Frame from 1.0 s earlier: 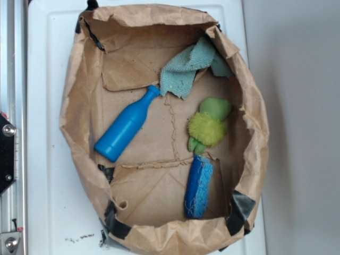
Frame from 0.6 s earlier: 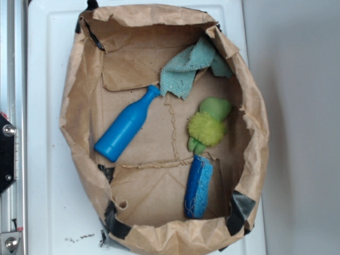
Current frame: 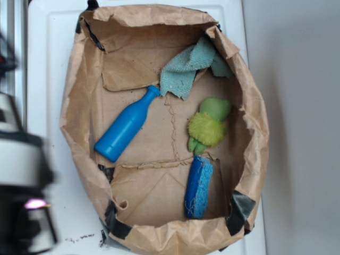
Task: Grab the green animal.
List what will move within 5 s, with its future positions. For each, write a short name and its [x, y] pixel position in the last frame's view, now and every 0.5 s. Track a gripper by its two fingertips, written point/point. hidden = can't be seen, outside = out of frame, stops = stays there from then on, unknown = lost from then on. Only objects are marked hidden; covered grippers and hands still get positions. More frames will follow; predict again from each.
blue sponge: [199, 187] [199, 187] [199, 187] [199, 187] [199, 187] [199, 187] [199, 187] [198, 187] [196, 189] [198, 192] [196, 196]
black robot gripper: outside [130, 146]/[167, 167] [168, 117]/[205, 138] [173, 114]/[210, 134] [178, 112]/[215, 132] [184, 113]/[219, 132] [190, 113]/[224, 132] [194, 114]/[226, 133] [187, 120]/[220, 140] [191, 120]/[225, 141] [195, 122]/[226, 141]

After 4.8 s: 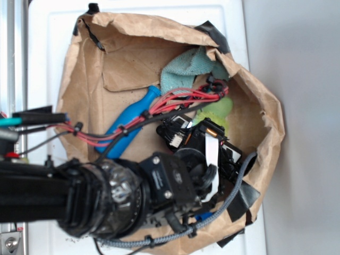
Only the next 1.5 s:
green plush animal: [211, 122] [215, 123] [214, 122] [207, 116]
black robot gripper: [192, 121]/[226, 141] [200, 124]/[226, 140] [202, 122]/[224, 135] [197, 114]/[220, 128]

